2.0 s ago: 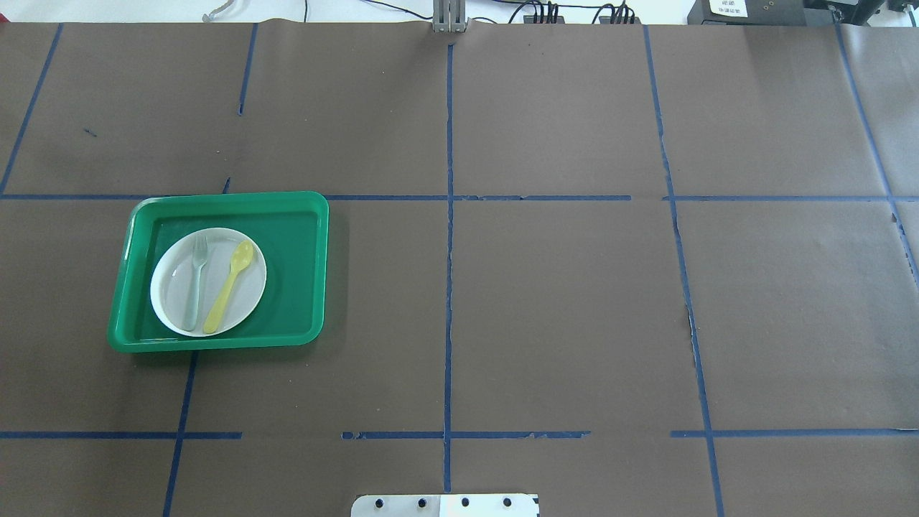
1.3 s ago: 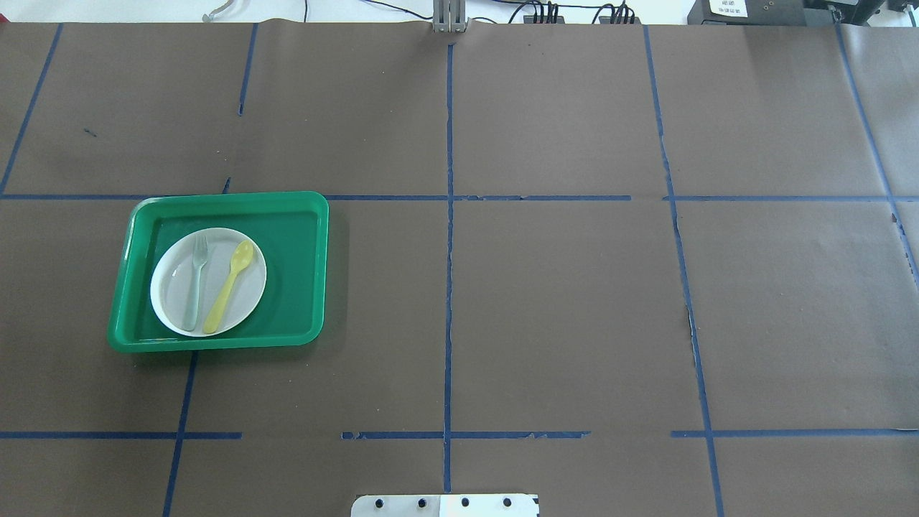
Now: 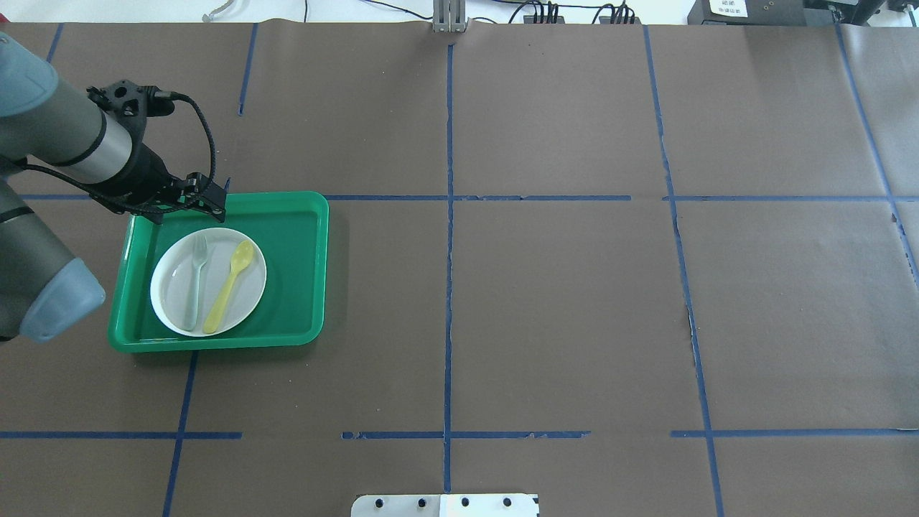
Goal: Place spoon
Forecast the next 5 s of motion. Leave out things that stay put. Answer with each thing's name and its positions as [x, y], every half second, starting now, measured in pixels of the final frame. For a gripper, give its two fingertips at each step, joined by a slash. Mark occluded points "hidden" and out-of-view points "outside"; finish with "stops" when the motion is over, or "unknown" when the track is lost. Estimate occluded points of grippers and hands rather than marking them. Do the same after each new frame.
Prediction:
yellow plastic spoon: [230, 284] [230, 284] [230, 284] [230, 284] [230, 284] [231, 284] [232, 282] [228, 276] [217, 258] [251, 246] [283, 254]
robot's left gripper: [163, 218]/[220, 218] [192, 252]/[243, 250] [207, 271]/[250, 269] [210, 279]/[250, 278] [214, 285]/[252, 284] [221, 288]/[249, 287] [229, 287]/[238, 287] [226, 279]/[235, 279] [209, 260]/[219, 261] [253, 244]/[263, 243] [281, 257]/[290, 256]

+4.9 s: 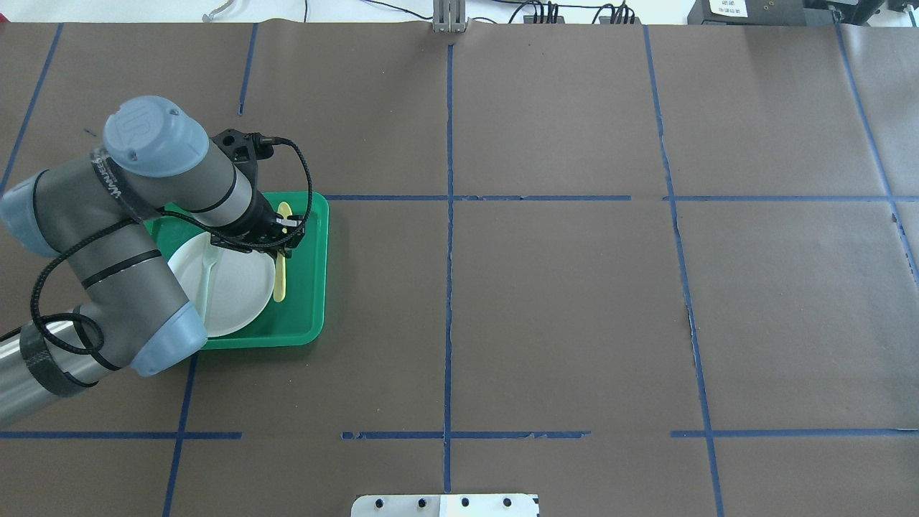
yellow plastic spoon: [281, 251] [289, 265] [289, 271] stops
robot's left gripper: [277, 254]/[286, 253] [286, 268]/[295, 268] [284, 275]/[293, 274] [277, 275]/[297, 274] [257, 266]/[309, 262] [227, 209]/[283, 208] [92, 117]/[154, 126] outside outside outside outside

